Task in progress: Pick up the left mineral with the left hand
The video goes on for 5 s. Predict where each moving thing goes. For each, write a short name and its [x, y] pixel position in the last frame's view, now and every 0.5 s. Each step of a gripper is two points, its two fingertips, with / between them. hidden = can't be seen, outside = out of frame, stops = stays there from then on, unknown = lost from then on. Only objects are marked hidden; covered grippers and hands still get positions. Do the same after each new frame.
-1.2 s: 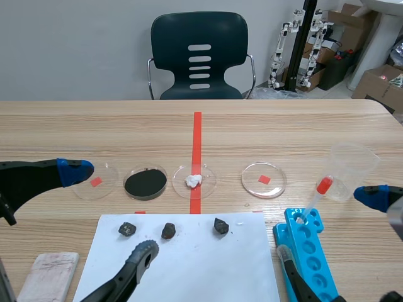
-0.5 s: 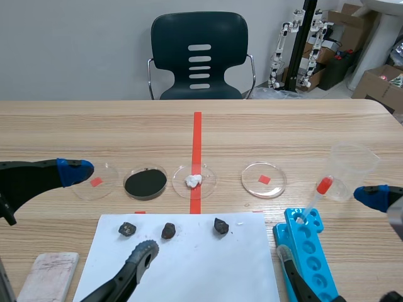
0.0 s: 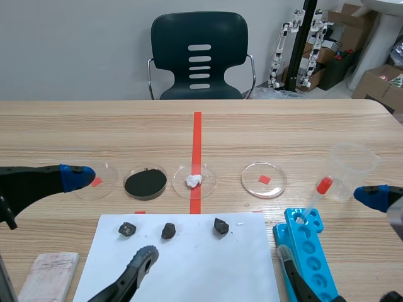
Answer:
robot's left gripper: [97, 178]/[152, 245] [97, 217]/[145, 254] [51, 226]/[109, 233] [67, 230]/[128, 233] [96, 221]/[152, 222] [104, 227]/[158, 226] [100, 224]/[153, 224] [111, 226]/[141, 226] [121, 224]/[132, 224] [123, 224]/[131, 224] [121, 201]/[129, 201]

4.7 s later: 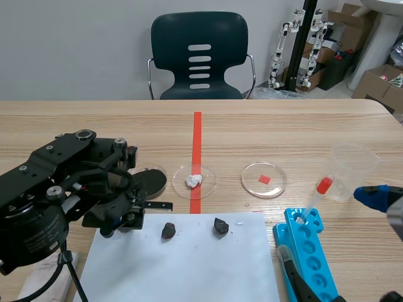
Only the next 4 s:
dark gray mineral: [125, 226] hidden [151, 160] [156, 159] [147, 165] [135, 183] [132, 192] stops
robot's left gripper: [125, 219]/[132, 219] [116, 186]/[124, 186] [148, 154]/[156, 158] [154, 139]/[163, 148] [146, 167]/[156, 177] [129, 181]/[138, 189] [128, 188]/[136, 196] stops

